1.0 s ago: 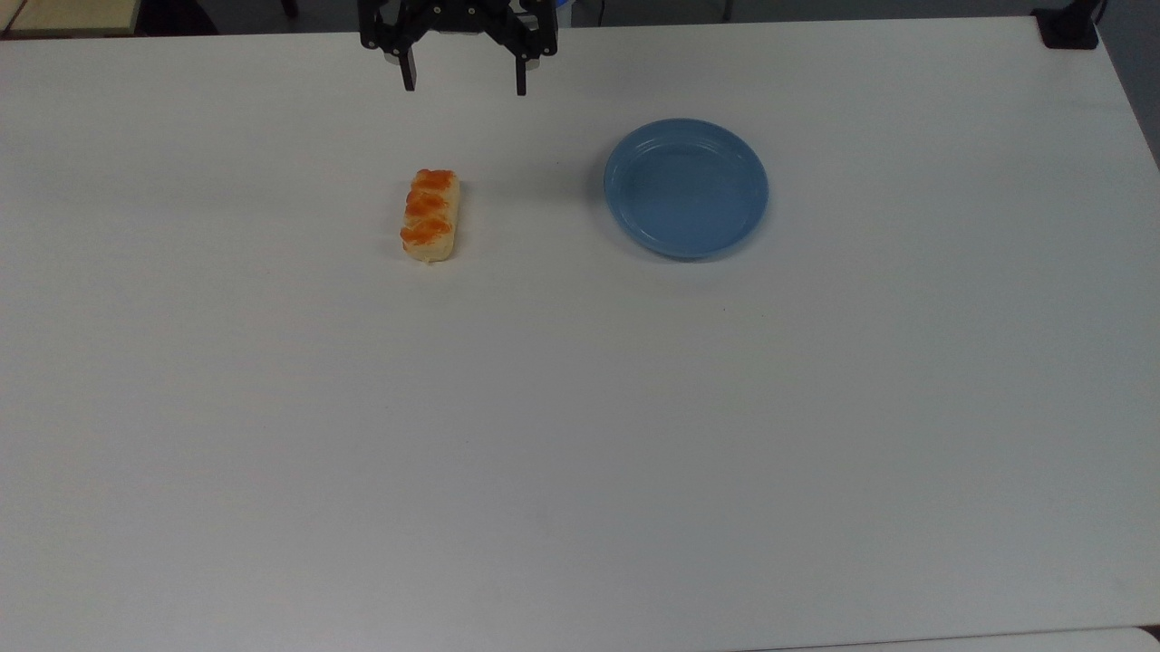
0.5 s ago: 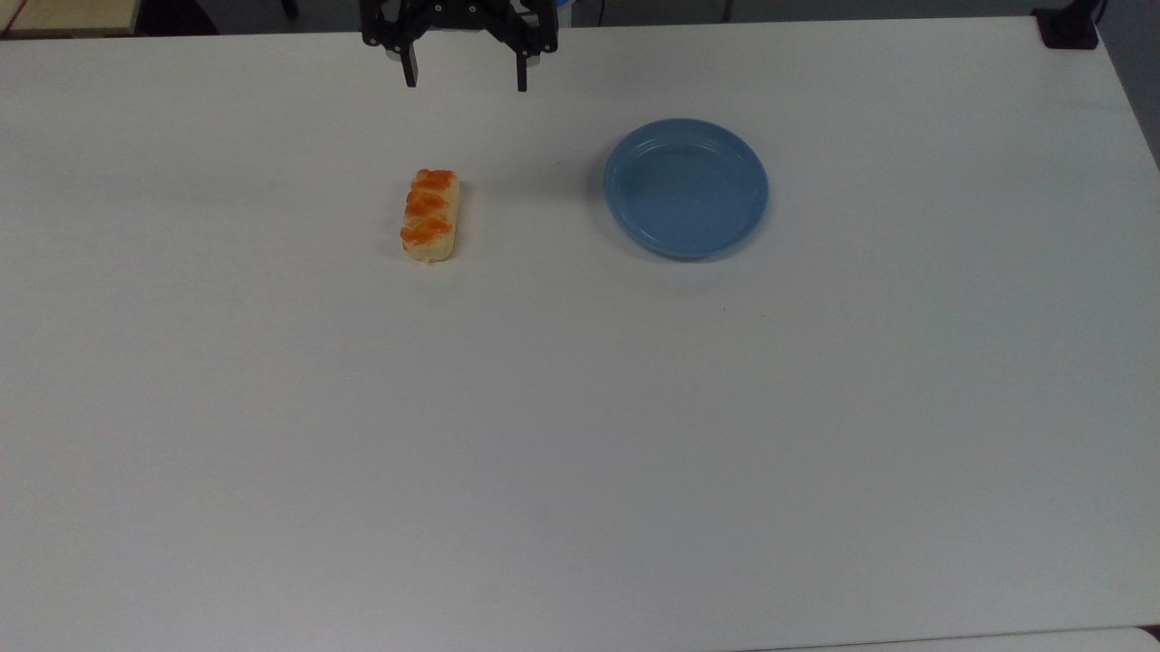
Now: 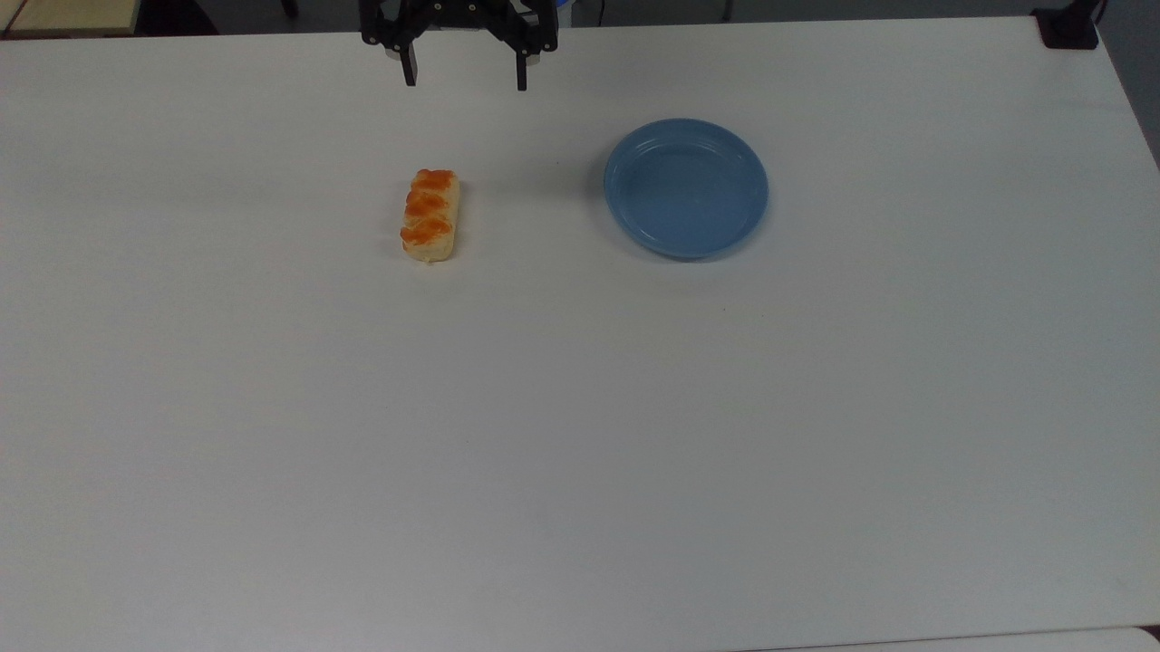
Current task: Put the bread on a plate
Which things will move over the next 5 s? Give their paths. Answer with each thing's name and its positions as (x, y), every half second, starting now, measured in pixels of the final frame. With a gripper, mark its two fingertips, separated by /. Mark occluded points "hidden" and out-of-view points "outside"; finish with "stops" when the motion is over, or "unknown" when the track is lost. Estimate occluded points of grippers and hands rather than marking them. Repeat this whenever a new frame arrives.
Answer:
toasted bread loaf: (431, 216) (431, 216) (431, 216) (431, 216) (431, 216) (431, 216) (431, 217) (454, 185) (546, 163) (636, 149) (656, 175)
gripper: (415, 76)/(514, 81) (370, 71)/(469, 78) (350, 97)/(442, 90) (349, 148)/(432, 142) (374, 187)/(451, 180) (388, 207)/(462, 200) (412, 220)/(452, 216) (420, 178)/(459, 173) (521, 164)/(562, 156) (615, 153)/(656, 145) (650, 175)/(709, 167)

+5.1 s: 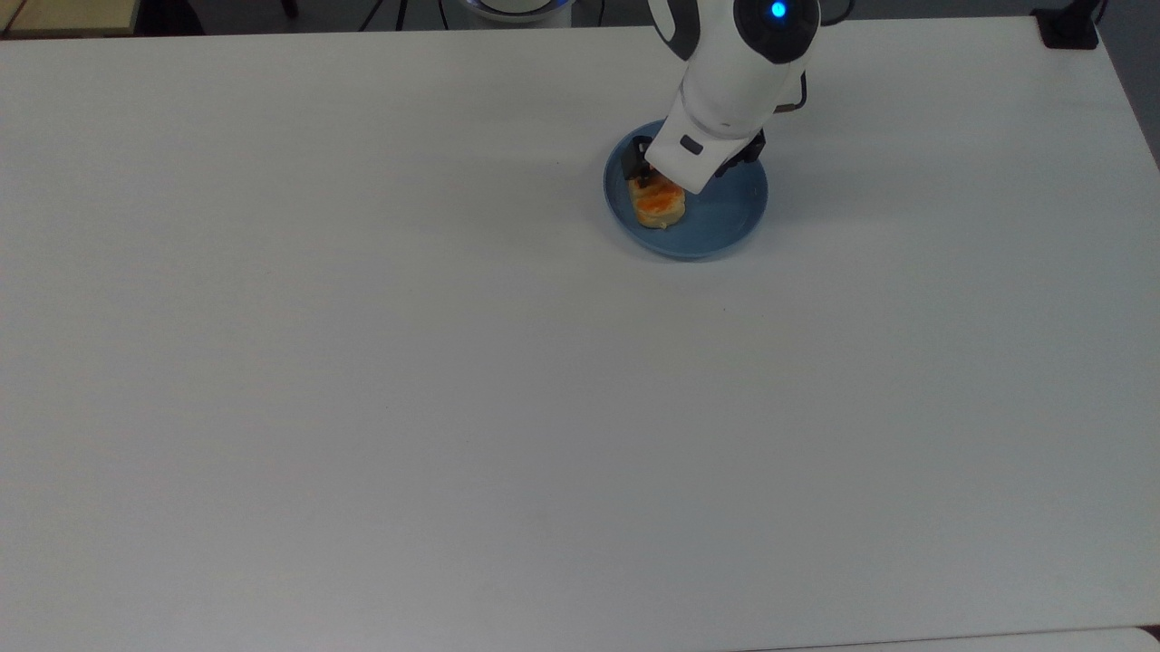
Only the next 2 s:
gripper: (647, 183)/(715, 175) (634, 142)/(709, 135) (492, 74)/(580, 67) (344, 52)/(439, 53) (326, 82)/(423, 84)

